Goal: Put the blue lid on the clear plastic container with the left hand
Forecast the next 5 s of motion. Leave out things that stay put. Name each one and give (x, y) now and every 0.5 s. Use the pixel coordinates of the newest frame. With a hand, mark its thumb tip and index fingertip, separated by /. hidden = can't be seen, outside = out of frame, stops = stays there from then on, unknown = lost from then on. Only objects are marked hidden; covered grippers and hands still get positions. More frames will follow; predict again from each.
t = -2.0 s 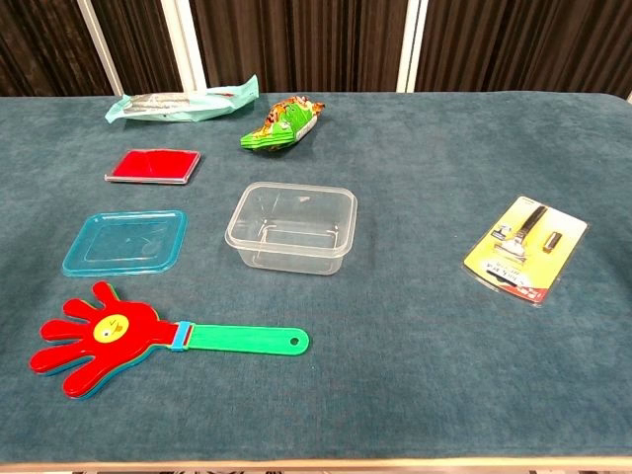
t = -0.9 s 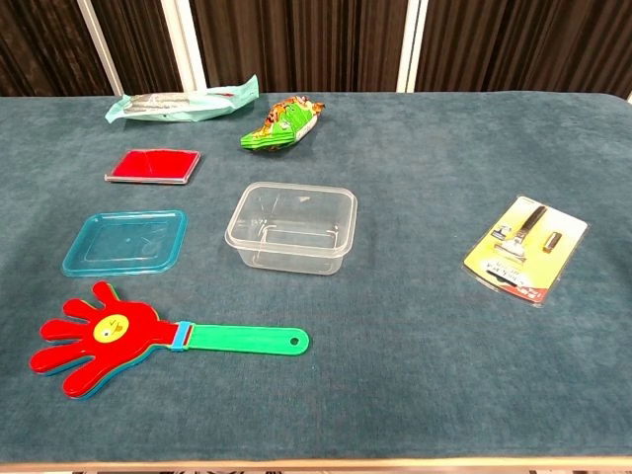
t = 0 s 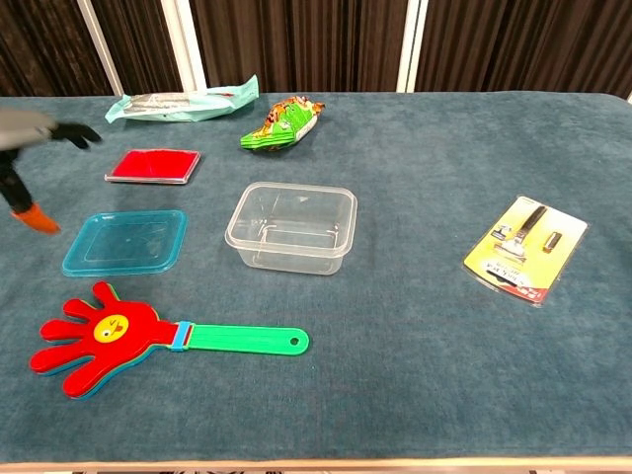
blue translucent lid: (125, 243) (125, 243) (125, 243) (125, 243) (125, 243) (126, 241) (126, 226) (161, 174) (242, 145) (287, 180) (297, 205)
left robot hand: (57, 230)/(87, 148) (89, 264)/(121, 184) (97, 278)/(130, 199) (102, 284)/(135, 208) (103, 284)/(136, 209) (103, 281)/(135, 208) (105, 267)/(134, 194) (137, 218)/(167, 141) (213, 190)/(246, 109) (262, 224)/(289, 146) (273, 249)/(298, 172)

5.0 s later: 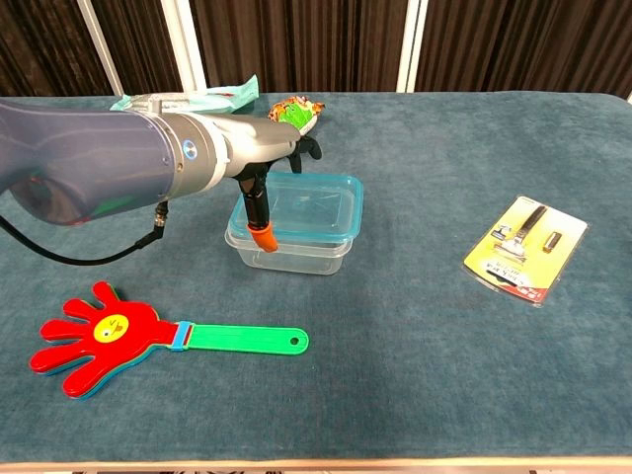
blue translucent lid: (297, 206) (293, 208) (289, 210) (288, 211) (288, 215) (289, 216) (294, 216) (297, 216) (295, 214) (289, 211) (289, 210)

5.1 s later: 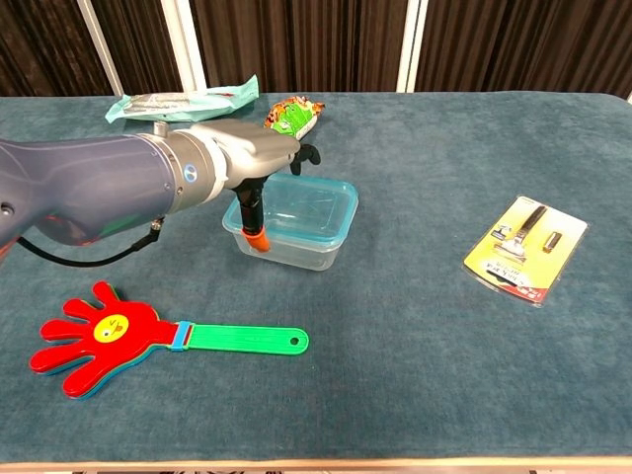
left robot hand: (267, 250)/(296, 175) (266, 242)/(294, 166) (250, 234)/(279, 157) (243, 198)/(273, 137) (292, 170)/(300, 158) (307, 180)/(307, 177) (305, 201)/(304, 198) (300, 206)/(299, 204) (294, 210)/(293, 207) stops

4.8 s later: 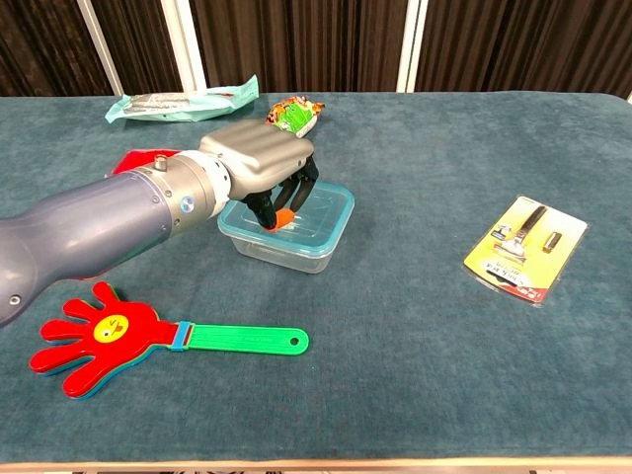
left robot hand: (293, 213)/(292, 211) (291, 213)/(290, 211) (289, 211)/(287, 208) (283, 210)/(281, 207) (277, 212)/(275, 209) (278, 211)/(276, 208) (283, 207)/(281, 204) (285, 203)/(283, 201) (285, 203)/(283, 200) (284, 204)/(280, 200) (282, 203)/(278, 198)

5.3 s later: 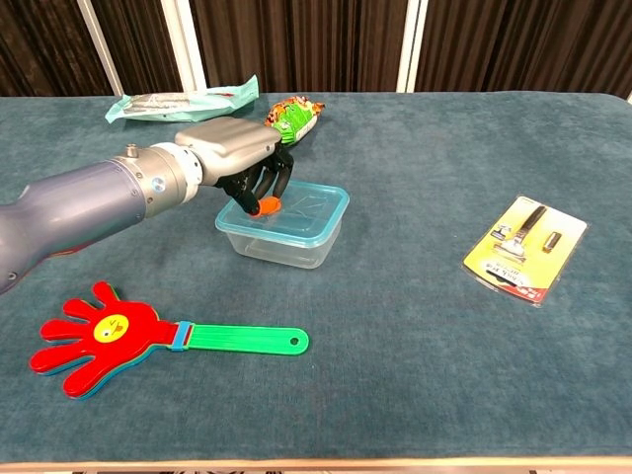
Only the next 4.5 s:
left robot hand: (280, 202)/(276, 198) (274, 181)/(272, 177) (271, 168)/(269, 164) (267, 173)/(265, 169) (271, 178)/(269, 175) (272, 180)/(270, 178) (274, 182)/(273, 181) (274, 171)/(277, 167) (236, 98)/(255, 62) outside

